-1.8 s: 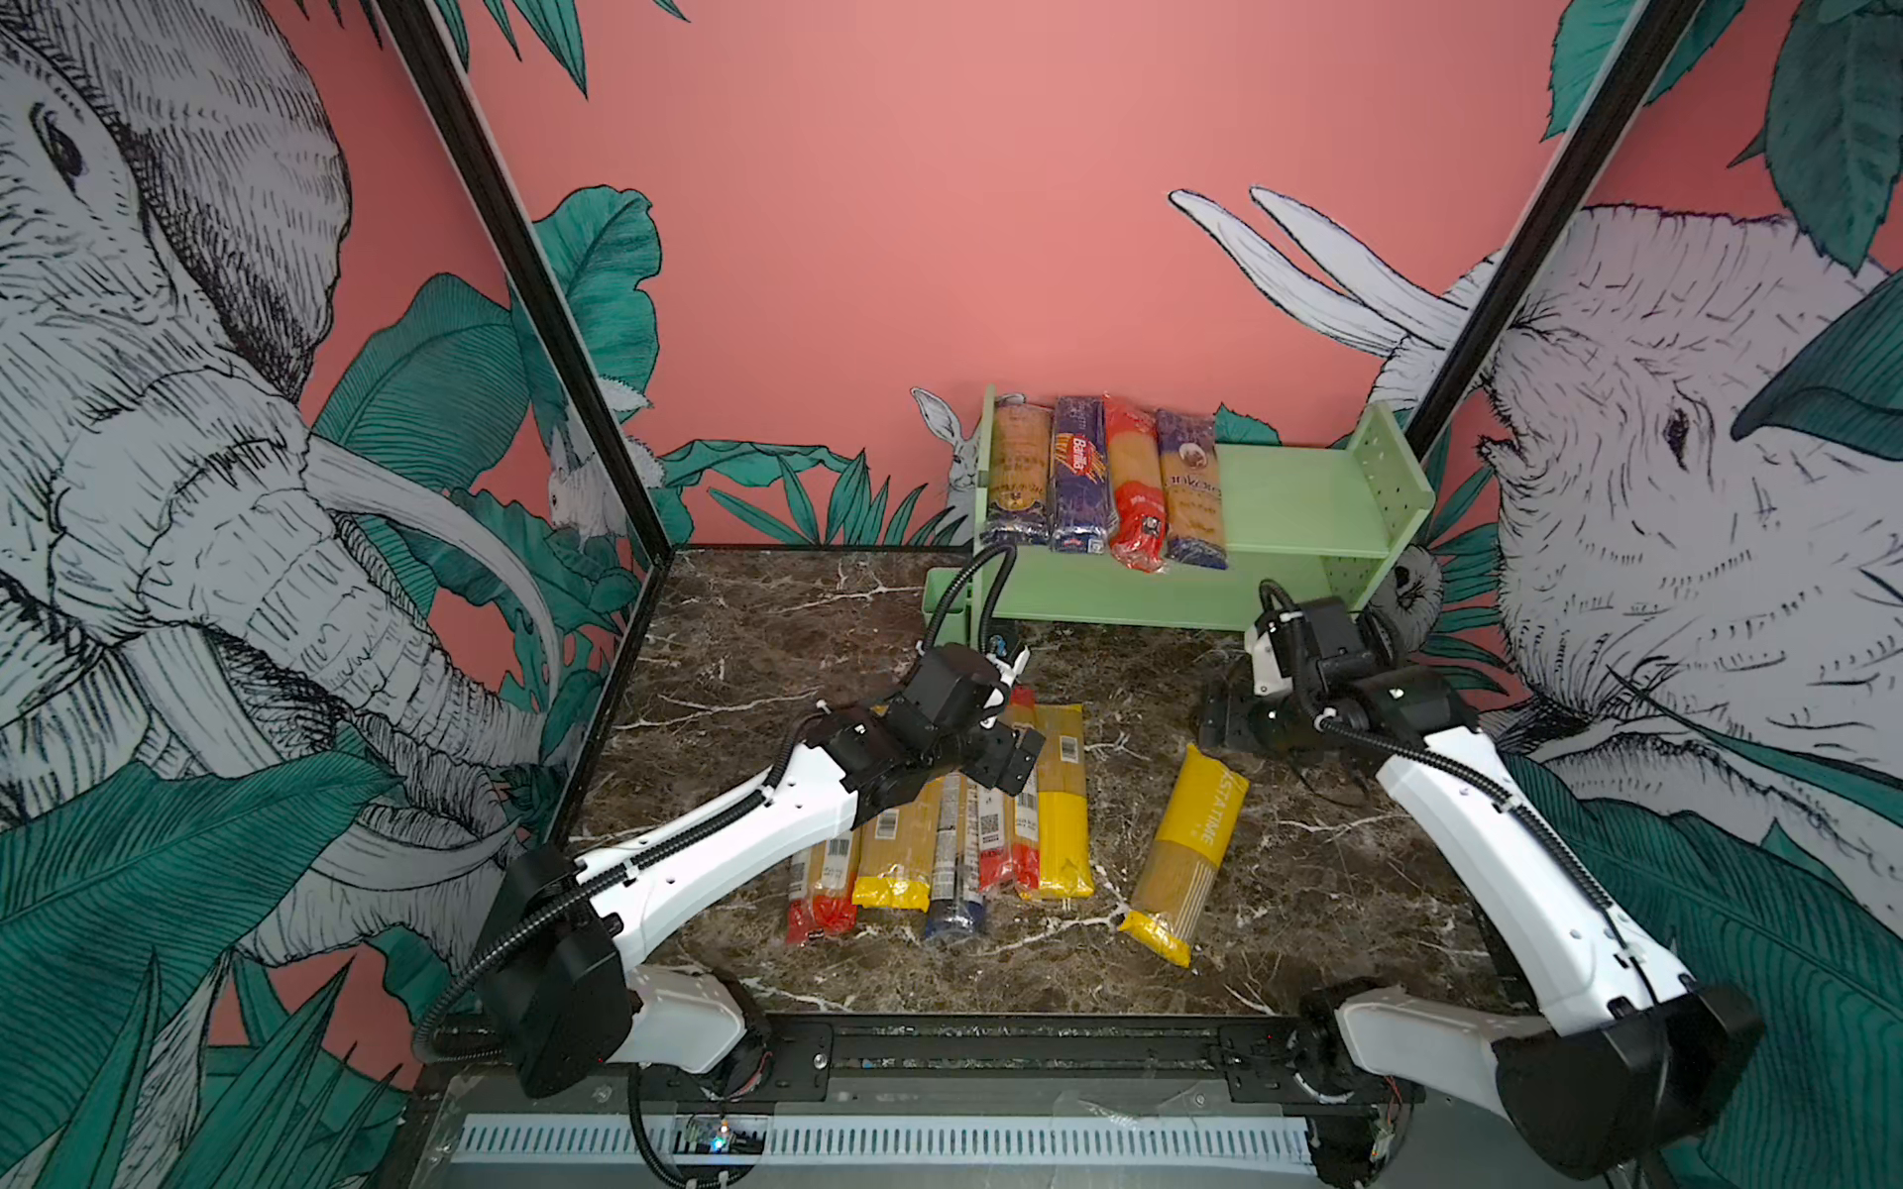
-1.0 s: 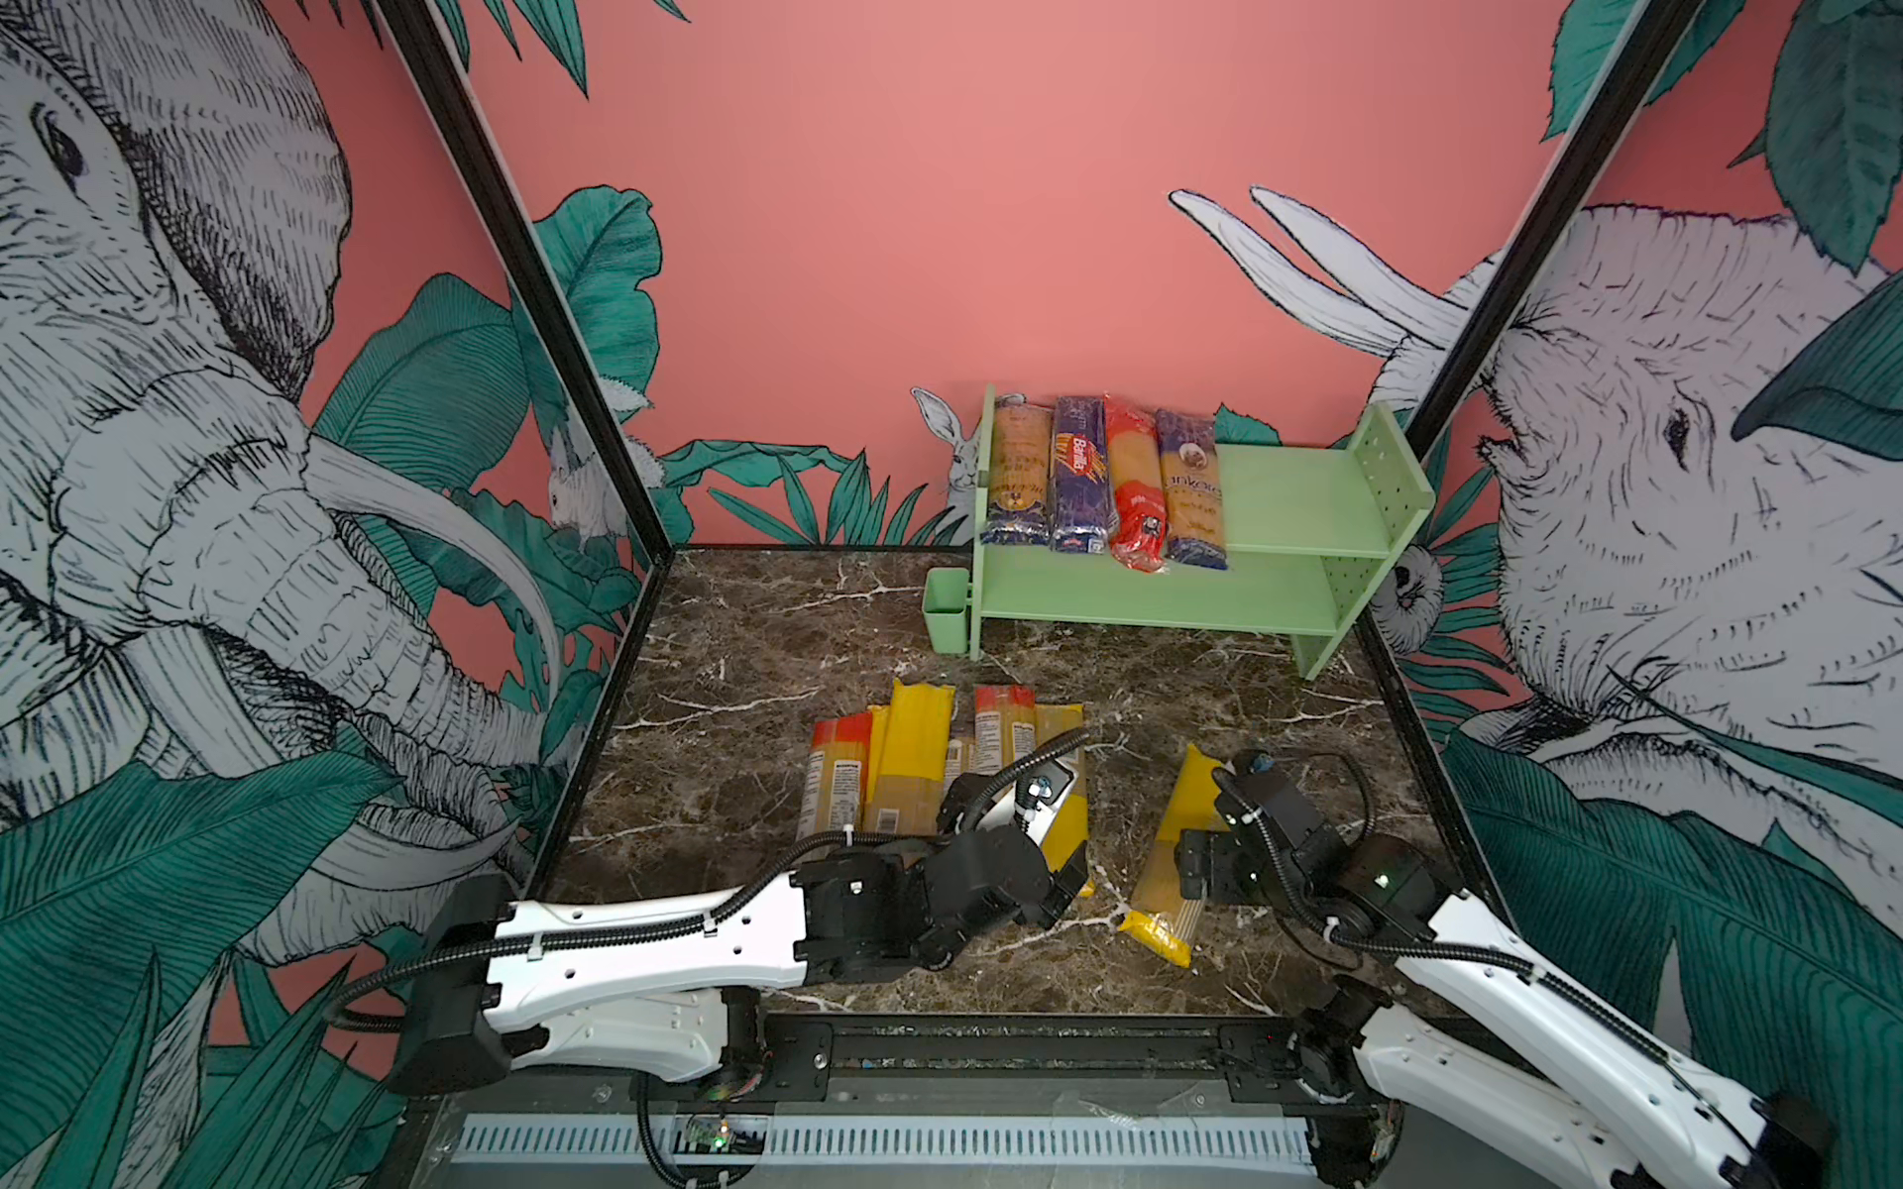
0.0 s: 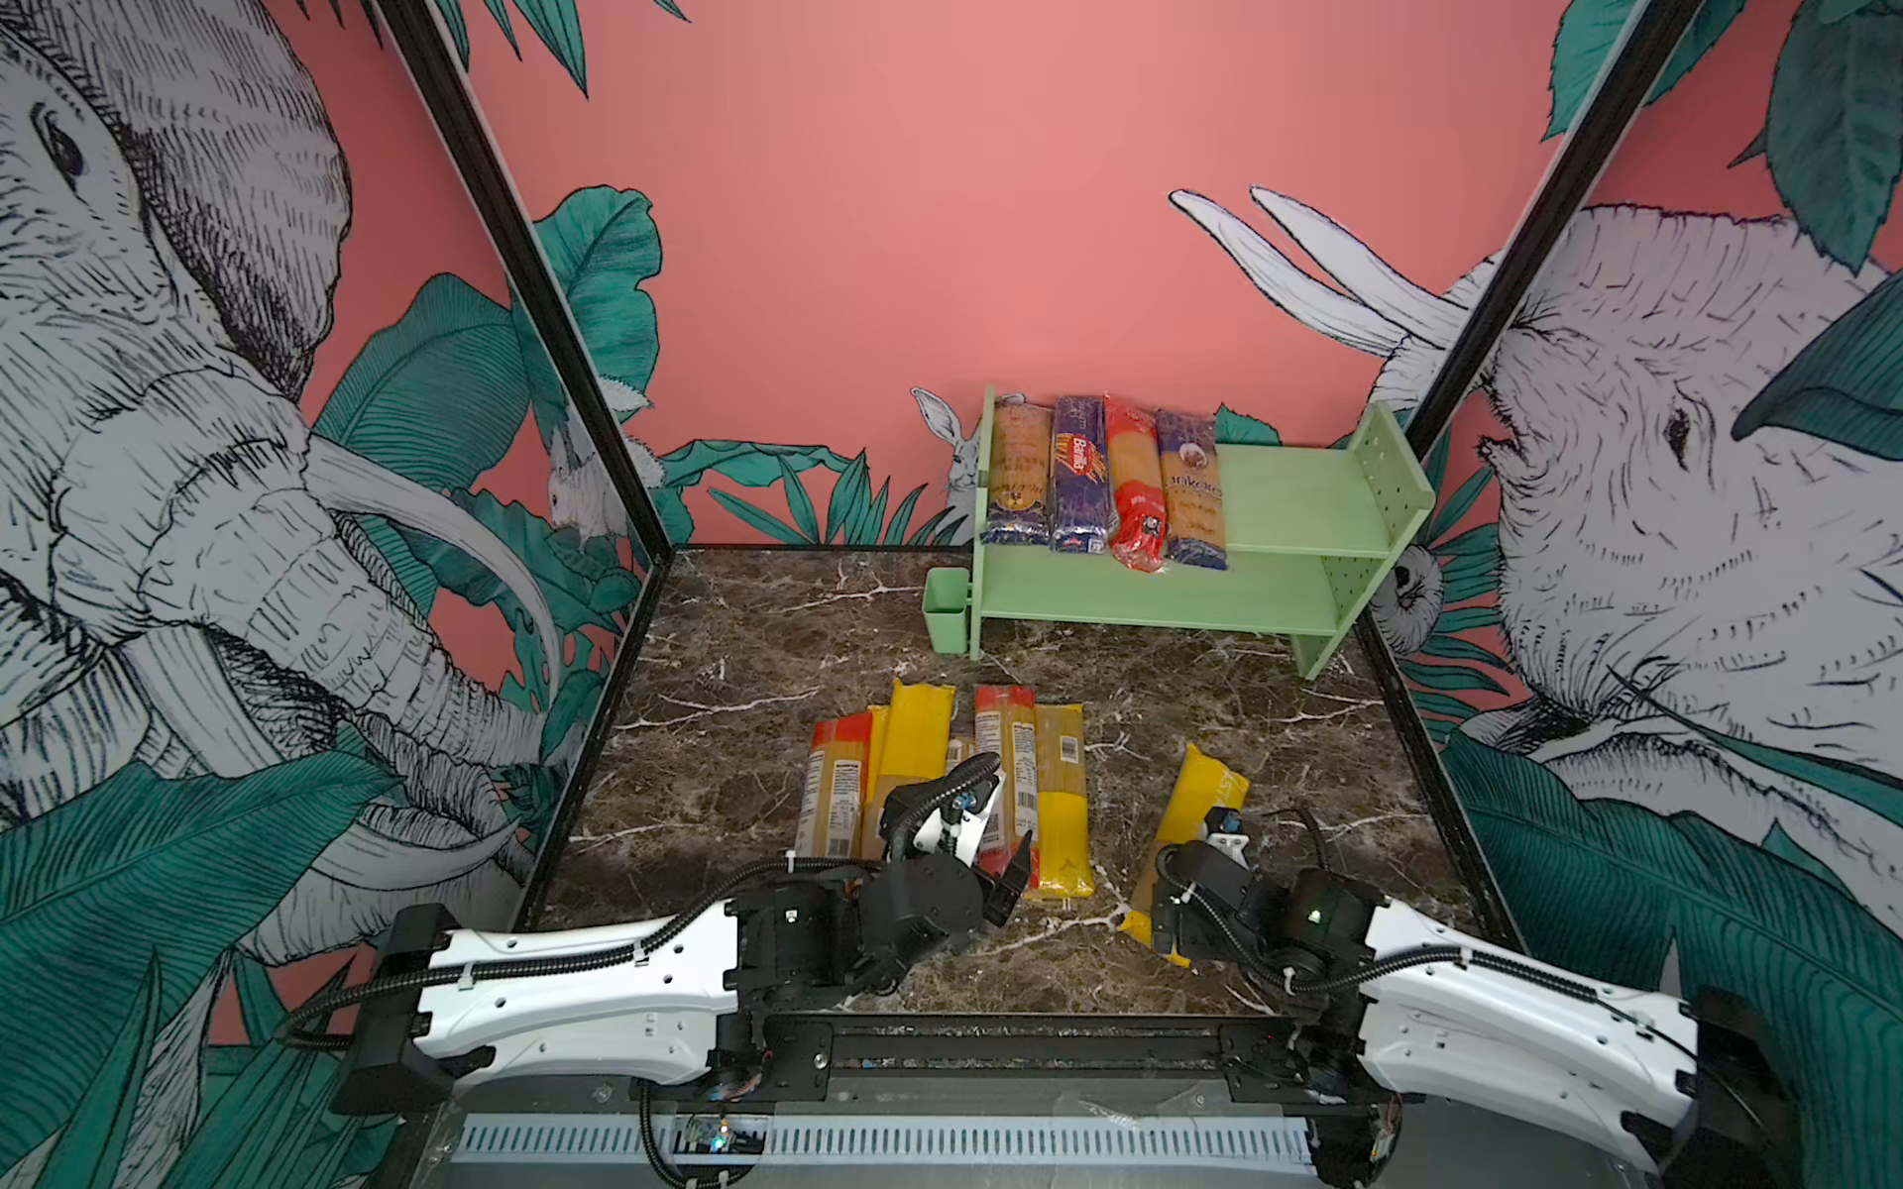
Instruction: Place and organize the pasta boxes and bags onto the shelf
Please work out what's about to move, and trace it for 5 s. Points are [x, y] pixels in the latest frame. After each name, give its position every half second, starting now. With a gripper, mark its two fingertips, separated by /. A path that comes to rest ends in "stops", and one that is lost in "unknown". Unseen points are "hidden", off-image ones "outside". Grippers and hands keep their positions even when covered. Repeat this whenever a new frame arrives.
yellow spaghetti bag: [1186, 853] [1186, 853] [1186, 853] [1186, 847] [1198, 856] [1234, 788] [1254, 624] [1267, 481] [1259, 467] [1251, 479] [1249, 482]
robot's left gripper: [945, 783]/[1027, 835] [950, 789]/[1031, 839] [937, 789]/[1020, 837] [908, 790]/[991, 836] [915, 779]/[999, 830] [971, 748]/[1055, 806] [989, 724]/[1070, 781] [978, 701]/[1059, 754] [961, 693]/[1045, 744] [959, 695]/[1041, 745] [936, 694]/[1022, 739]
robot's right gripper: [1157, 913]/[1236, 921] [1134, 898]/[1212, 911] [1132, 902]/[1209, 918] [1161, 895]/[1180, 900] [1188, 907]/[1207, 911] [1238, 848]/[1259, 849] [1275, 684]/[1301, 683] [1250, 525]/[1272, 527] [1245, 498]/[1264, 502] [1236, 508]/[1257, 513] [1246, 463]/[1317, 477]

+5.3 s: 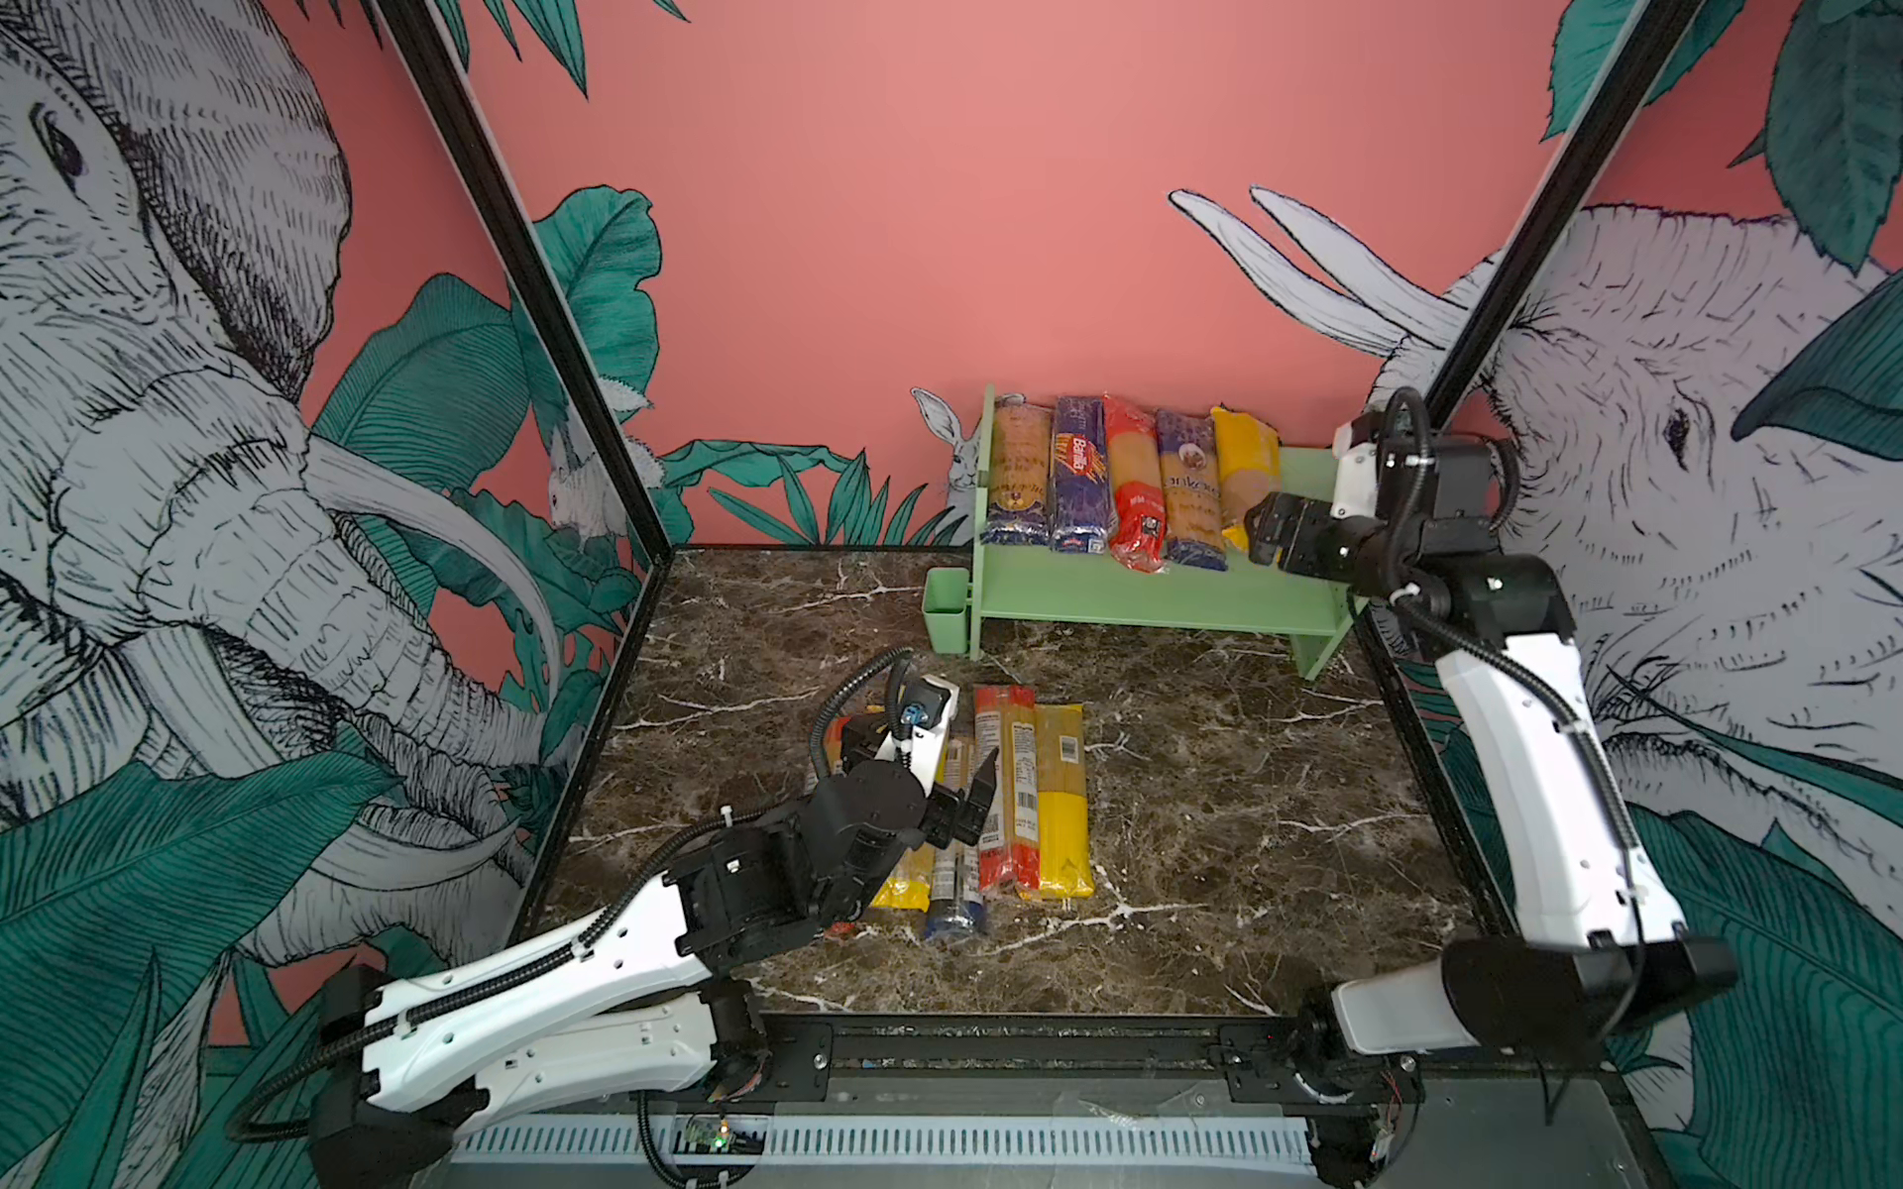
red spaghetti bag: [1008, 791] [1008, 791] [1008, 791] [1008, 791] [1008, 791] [1015, 790] [1032, 788] [1049, 786] [1116, 724] [1210, 591] [1269, 503]
robot's left gripper: [904, 711]/[992, 751] [807, 758]/[896, 786] [794, 787]/[880, 817] [775, 793]/[862, 823] [771, 792]/[859, 822] [772, 793]/[859, 821] [779, 791]/[867, 819] [796, 783]/[884, 812] [825, 768]/[913, 799] [862, 751]/[948, 787] [892, 727]/[978, 769]
robot's right gripper: [1243, 518]/[1319, 532] [1140, 739]/[1209, 735] [1038, 836]/[1106, 818] [976, 833]/[1044, 815] [964, 831]/[1028, 818] [986, 832]/[1047, 825] [1011, 832]/[1021, 831] [1046, 853]/[1059, 851] [1114, 802]/[1126, 799] [1220, 654]/[1235, 653] [1294, 516]/[1309, 518]

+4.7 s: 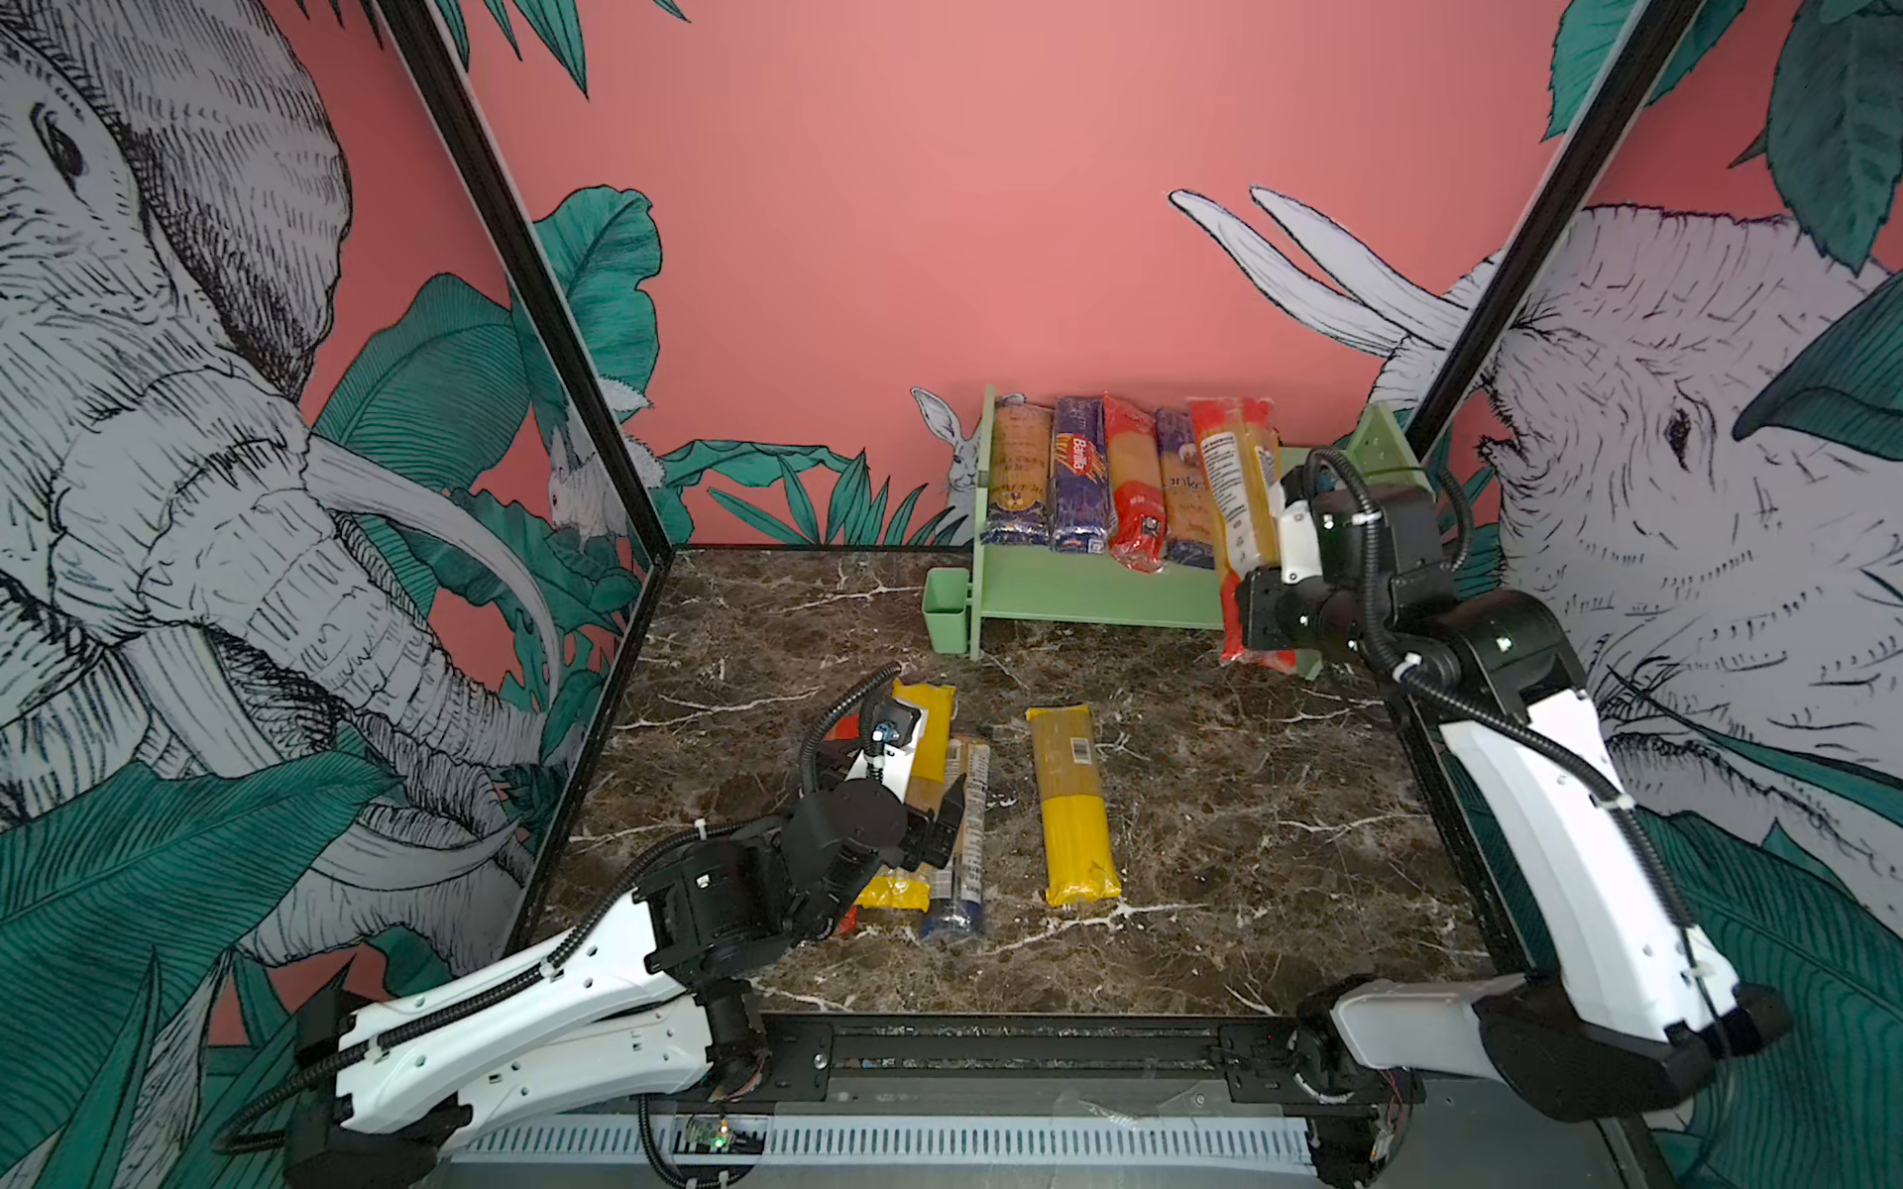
red spaghetti bag: [1246, 529] [1284, 486] [1314, 454] [1317, 479] stops
yellow spaghetti bag with barcode: [1073, 806] [1073, 806] [1073, 806] [1073, 806] [1073, 806] [1073, 806] [1073, 806] [1073, 806] [1079, 803] [1109, 790] [1139, 778]
robot's left gripper: [876, 740]/[962, 779] [900, 715]/[986, 758] [920, 704]/[1004, 751] [917, 701]/[1002, 747] [900, 698]/[989, 741] [855, 744]/[943, 778] [835, 778]/[920, 806] [832, 784]/[917, 810] [832, 784]/[917, 809] [841, 777]/[927, 803] [847, 769]/[933, 796]
robot's right gripper: [1241, 591]/[1257, 590] [1303, 494]/[1317, 497] [1305, 497]/[1319, 498] [1298, 481]/[1354, 489] [1309, 506]/[1381, 517] [1215, 670]/[1287, 674] [1117, 864]/[1186, 852] [1052, 875]/[1124, 862] [1035, 865]/[1100, 855] [1031, 844]/[1046, 843] [1110, 867]/[1129, 863]

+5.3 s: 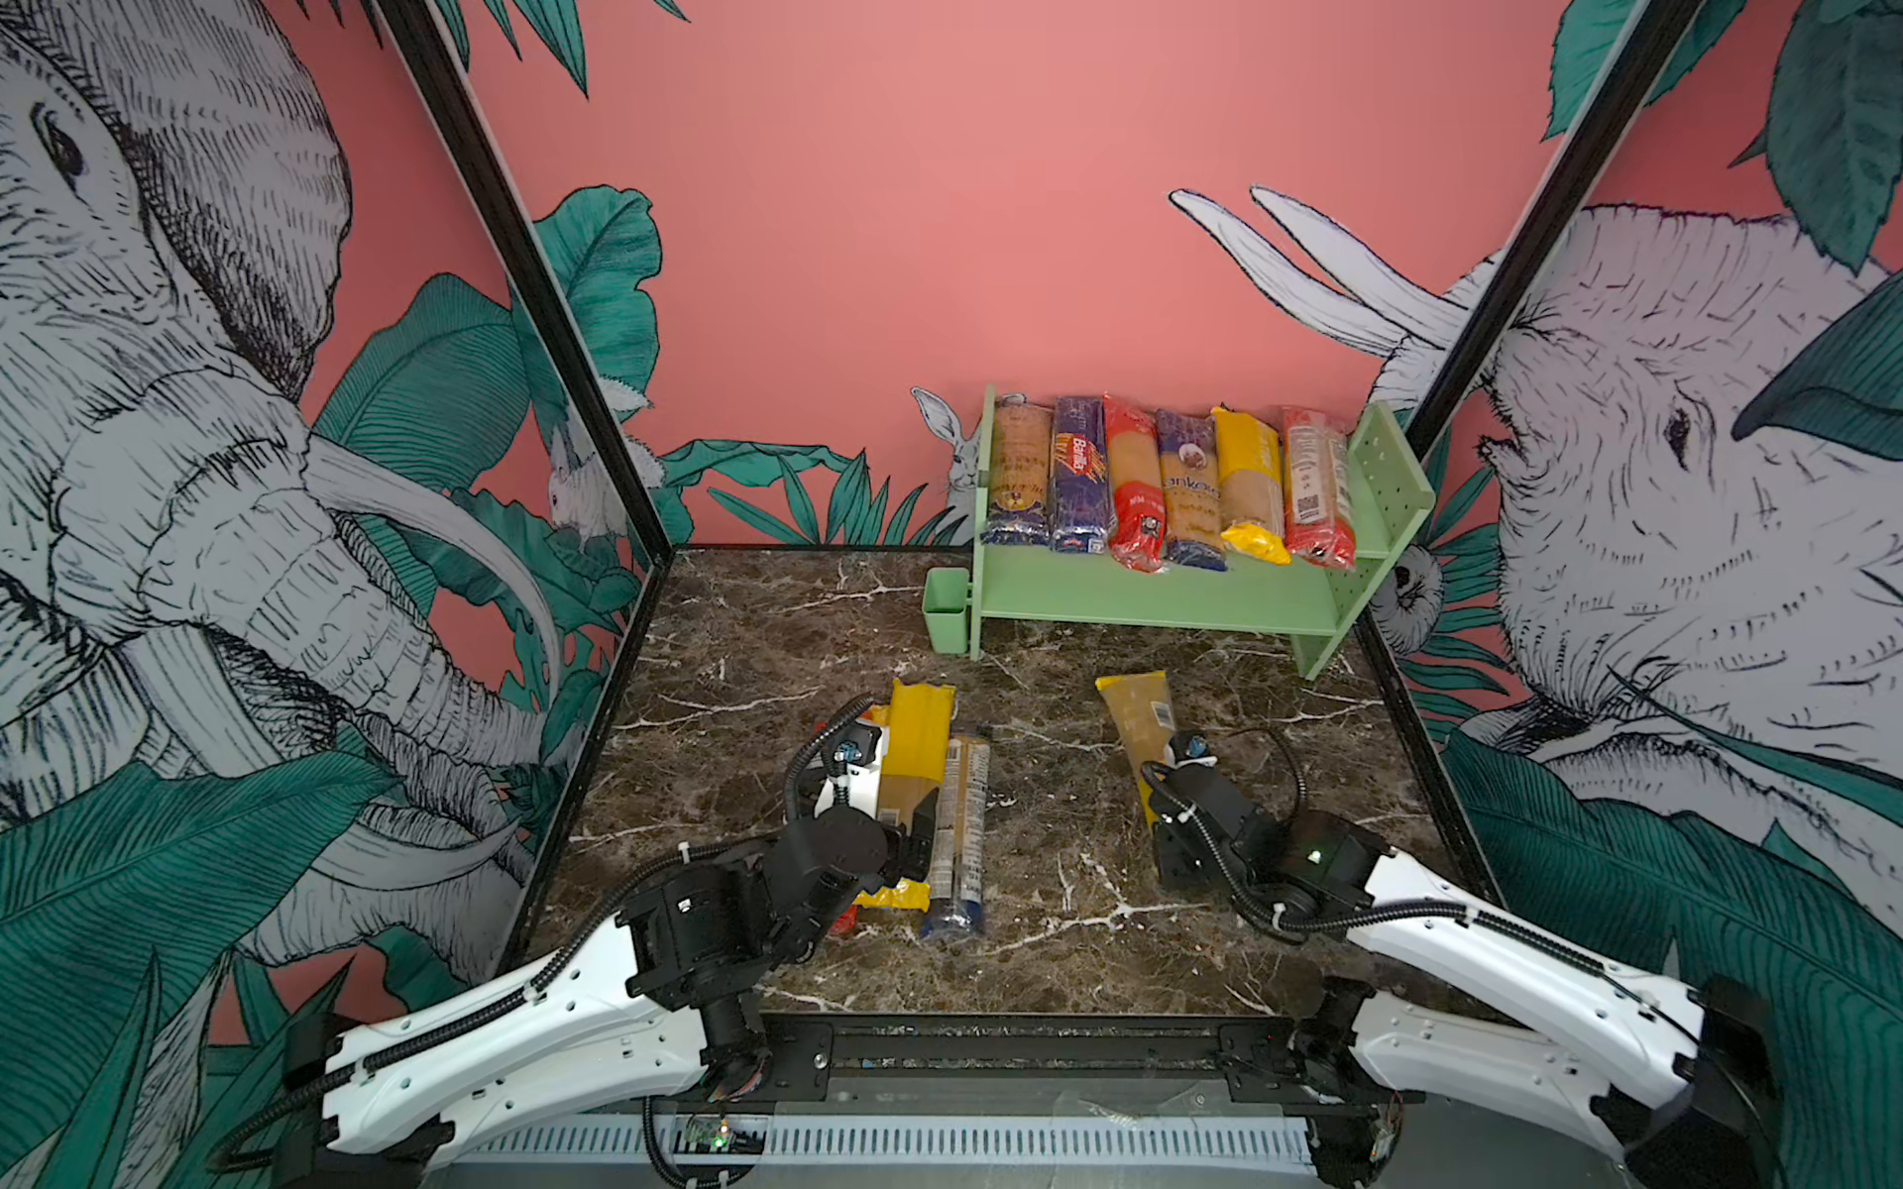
yellow spaghetti bag with barcode: [1157, 770] [1224, 701] [1271, 635] [1279, 593] stops
robot's left gripper: [849, 767]/[935, 794] [854, 760]/[940, 790] [881, 738]/[965, 778] [904, 710]/[988, 756] [912, 705]/[996, 752] [914, 705]/[999, 752] [891, 712]/[979, 754] [809, 754]/[897, 787] [766, 787]/[853, 813] [714, 800]/[804, 821] [712, 803]/[802, 824]
robot's right gripper: [1162, 832]/[1182, 828] [1221, 767]/[1242, 765] [1266, 697]/[1286, 699] [1268, 632]/[1287, 633] [1270, 621]/[1288, 622] [1253, 611]/[1319, 617] [1283, 600]/[1364, 617] [1126, 773]/[1202, 767] [969, 853]/[1043, 823] [881, 869]/[955, 839] [854, 877]/[927, 849]

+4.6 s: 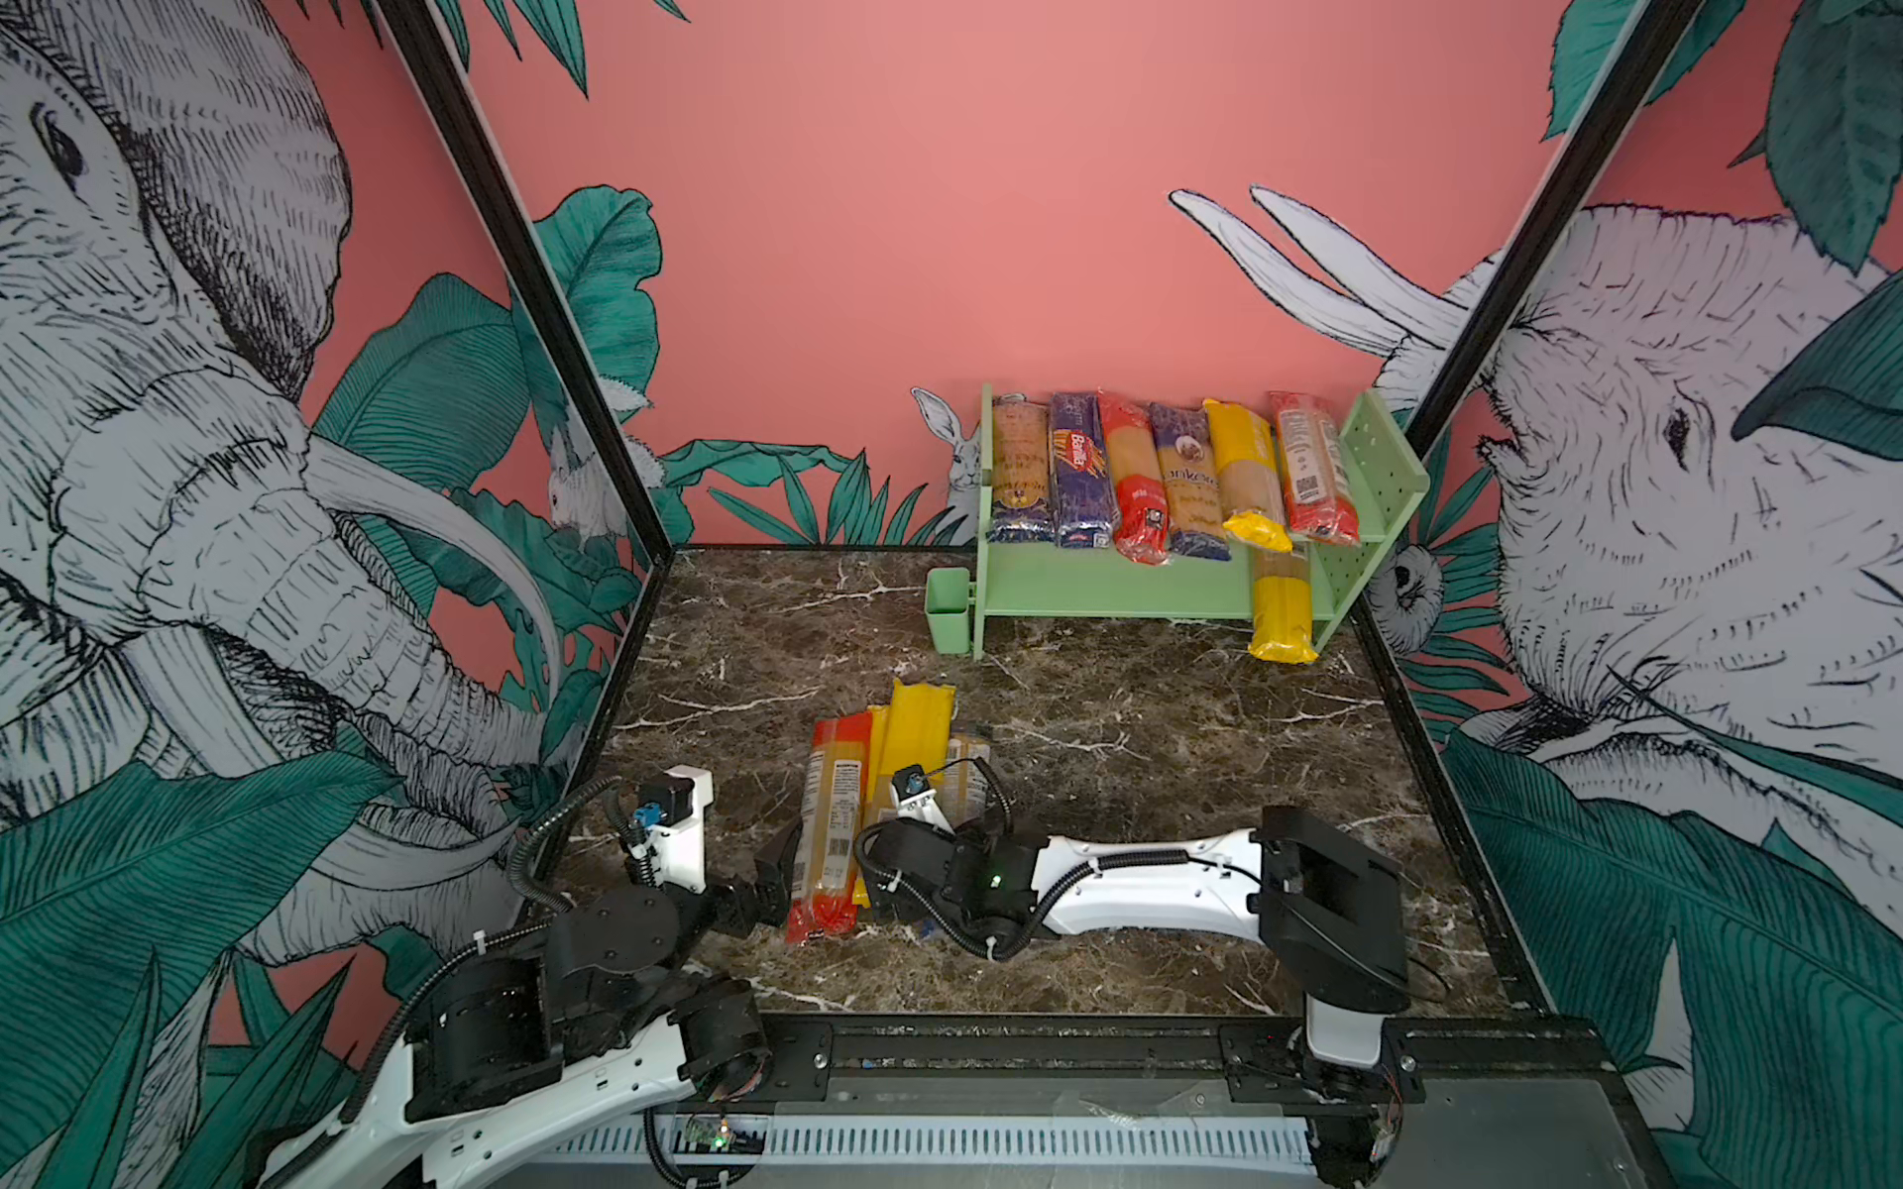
yellow and clear spaghetti bag: [904, 797] [906, 797] [938, 793] [990, 787] [1098, 756] [1186, 703] [1216, 648] [1216, 607] [1216, 584] stops
robot's left gripper: [714, 801]/[803, 823] [712, 802]/[802, 824] [711, 798]/[802, 821] [793, 770]/[881, 809] [941, 731]/[1018, 786] [1050, 711]/[1119, 771] [1060, 691]/[1128, 751] [1066, 678]/[1134, 738] stops
robot's right gripper: [873, 874]/[946, 844] [854, 877]/[927, 850] [908, 853]/[914, 852] [990, 871]/[997, 868] [1127, 828]/[1134, 826] [1200, 785]/[1208, 784] [1217, 709]/[1225, 710] [1218, 669]/[1226, 670] [1219, 637]/[1226, 637] [1217, 617]/[1254, 620] [1233, 594]/[1287, 603]

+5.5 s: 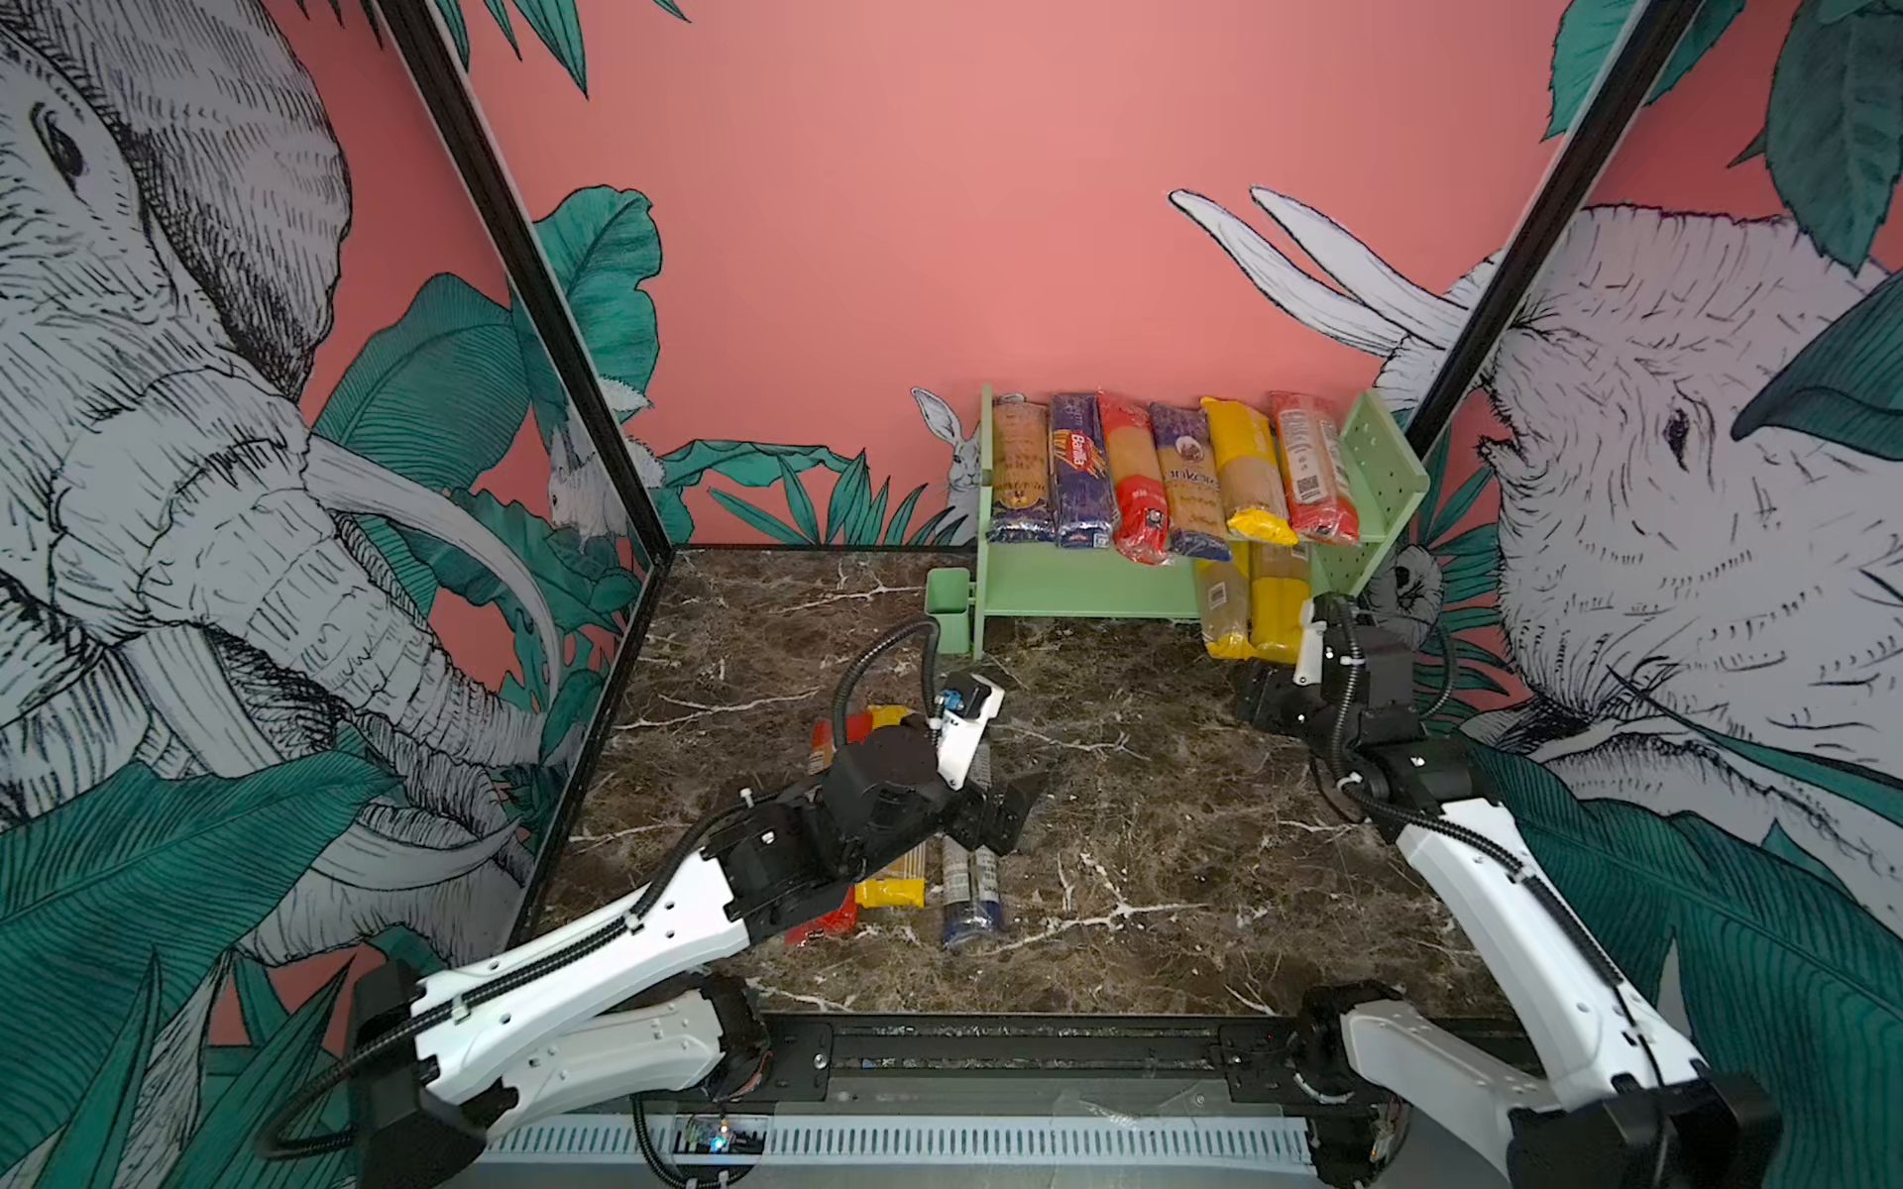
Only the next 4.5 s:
blue and clear spaghetti bag: [969, 841] [969, 841] [969, 841] [968, 838] [980, 841] [1025, 822] [1106, 758] [1145, 702] [1163, 650] [1160, 605]
robot's left gripper: [969, 726]/[1043, 776] [868, 766]/[939, 819] [827, 809]/[896, 860] [805, 821]/[873, 868] [804, 820]/[873, 864] [848, 800]/[920, 842] [895, 777]/[968, 820] [998, 756]/[1066, 802] [1012, 730]/[1080, 784] [1004, 719]/[1072, 778]
robot's right gripper: [1232, 672]/[1291, 683] [1088, 797]/[1149, 783] [957, 897]/[1021, 868] [937, 920]/[1000, 895] [972, 908]/[991, 902] [1030, 907]/[1049, 898] [1119, 841]/[1139, 834] [1169, 755]/[1191, 753] [1154, 695]/[1174, 696] [1147, 645]/[1166, 647]

